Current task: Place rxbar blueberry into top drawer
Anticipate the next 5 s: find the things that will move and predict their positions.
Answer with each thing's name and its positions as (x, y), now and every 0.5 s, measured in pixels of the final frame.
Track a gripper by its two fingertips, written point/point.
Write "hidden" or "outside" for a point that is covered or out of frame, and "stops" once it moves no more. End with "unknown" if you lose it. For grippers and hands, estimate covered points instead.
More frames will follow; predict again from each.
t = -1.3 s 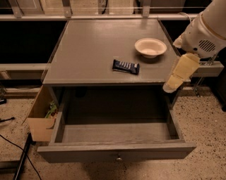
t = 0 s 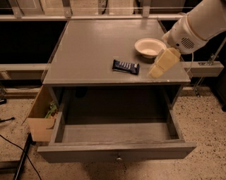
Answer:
robot gripper: (151, 77)/(150, 70) (140, 76)/(140, 68) (129, 75)/(129, 67) (125, 74)/(126, 66) (122, 73)/(123, 65) (120, 74)/(121, 64) (119, 76)/(122, 65) (119, 77)/(122, 66) (119, 75)/(123, 64) (120, 72)/(124, 62) (121, 68)/(124, 59)

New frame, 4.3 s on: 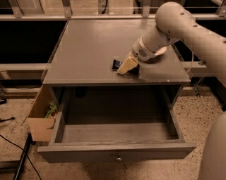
dark blue RXBAR blueberry bar: (126, 67) (127, 65) (129, 64) (133, 66) (139, 72) (140, 83) (138, 101) (135, 108) (132, 111) (128, 117) (124, 121)
robot gripper: (119, 73)/(123, 63) (121, 69)/(124, 60) (123, 68)/(126, 59) (126, 70)/(130, 60) (132, 77)/(136, 65) (133, 89)/(136, 76) (130, 106)/(135, 92) (128, 112)/(131, 98) (125, 115)/(129, 101) (121, 122)/(124, 108) (118, 126)/(120, 112)

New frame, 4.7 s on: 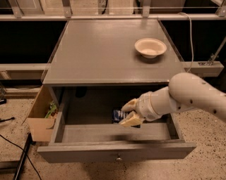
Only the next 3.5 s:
dark blue RXBAR blueberry bar: (127, 118) (123, 122) (119, 124) stops
robot gripper: (120, 124)/(123, 110) (117, 127)/(119, 113) (114, 129)/(115, 116) (113, 130)/(115, 117) (113, 130)/(115, 117) (113, 130)/(115, 117) (113, 130)/(115, 117) (113, 132)/(115, 113)

